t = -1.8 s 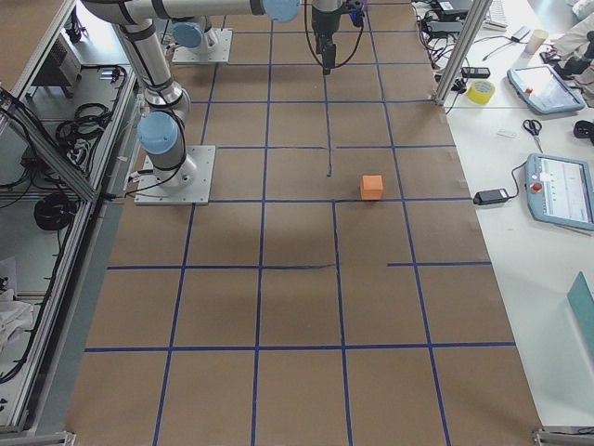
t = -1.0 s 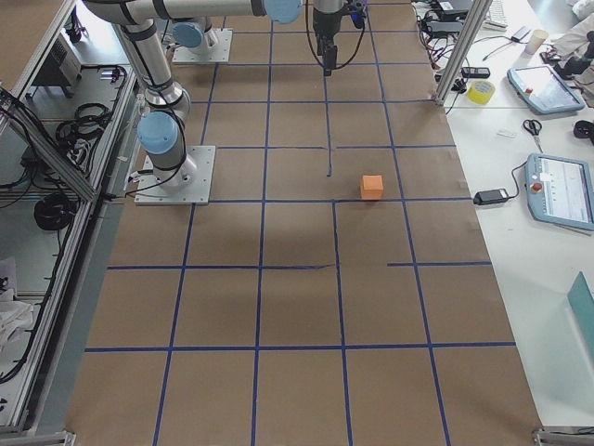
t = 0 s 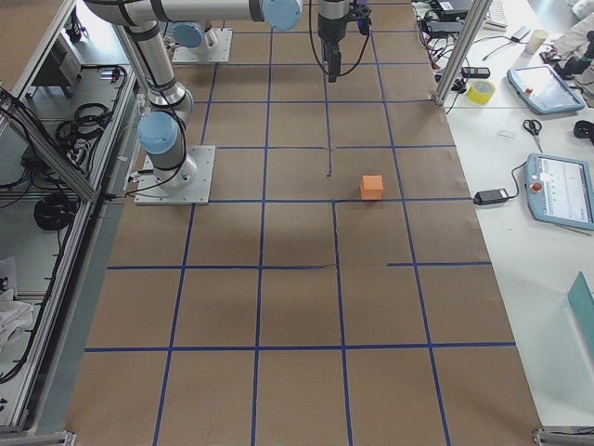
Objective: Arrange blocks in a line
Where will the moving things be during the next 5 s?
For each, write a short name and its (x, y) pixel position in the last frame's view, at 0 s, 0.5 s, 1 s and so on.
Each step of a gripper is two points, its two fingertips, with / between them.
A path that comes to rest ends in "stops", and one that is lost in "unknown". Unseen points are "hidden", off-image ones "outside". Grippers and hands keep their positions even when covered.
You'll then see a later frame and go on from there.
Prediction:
orange block: (372, 187) (372, 187) (372, 187) (372, 187) (372, 187) (372, 187) (372, 187) (372, 178) (372, 155) (372, 131) (361, 110)
robot's right gripper: (328, 60)/(332, 80) (328, 63)/(331, 83) (331, 68)/(334, 87) (350, 94)/(353, 114) (362, 123)/(364, 143) (369, 151)/(371, 172) (372, 168)/(373, 188) (369, 179)/(370, 198) (369, 179)/(370, 191) (370, 136)/(373, 147) (354, 98)/(355, 108)

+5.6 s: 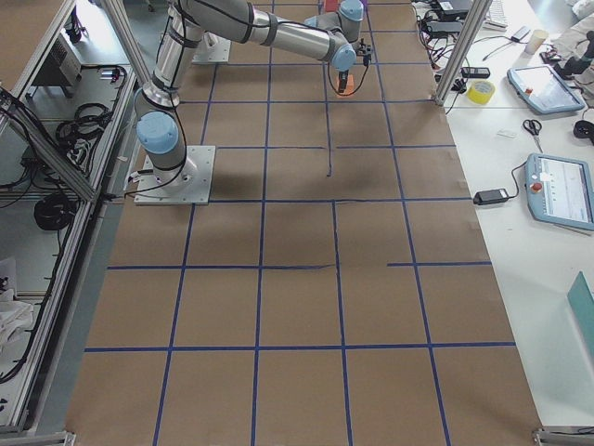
robot's left gripper: outside outside outside outside outside outside outside outside outside (341, 26)/(345, 38) (350, 61)/(355, 73)
robot's right gripper: (342, 83)/(342, 92) (343, 84)/(343, 93) (343, 87)/(343, 96) (345, 81)/(346, 96) (349, 83)/(349, 99) (352, 90)/(352, 107) (329, 57)/(328, 75) (314, 39)/(312, 57) (309, 40)/(307, 58) stops

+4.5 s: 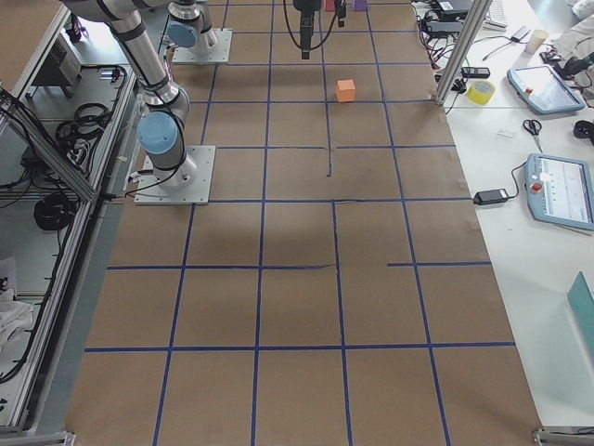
orange block: (345, 90) (345, 90) (345, 90) (346, 88) (347, 86) (349, 64) (349, 42) (347, 21) (344, 1) stops
robot's left gripper: (342, 30)/(346, 42) (350, 63)/(355, 75) (347, 78)/(351, 92) (344, 85)/(349, 98) (346, 88)/(348, 95) (349, 71)/(352, 79) (351, 39)/(354, 47) (351, 16)/(354, 23) outside/(349, 6) outside outside

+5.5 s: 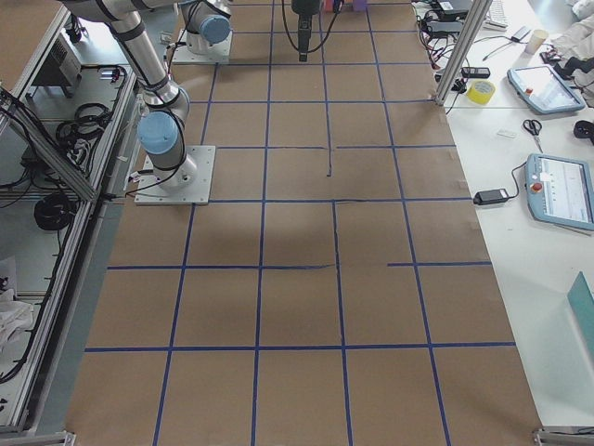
robot's left gripper: outside/(347, 1) outside/(346, 2) (345, 1)/(347, 5) (346, 4)/(347, 9) (346, 6)/(347, 11) (347, 5)/(348, 10) (347, 6)/(347, 11) (346, 4)/(347, 11) outside/(346, 4) outside outside

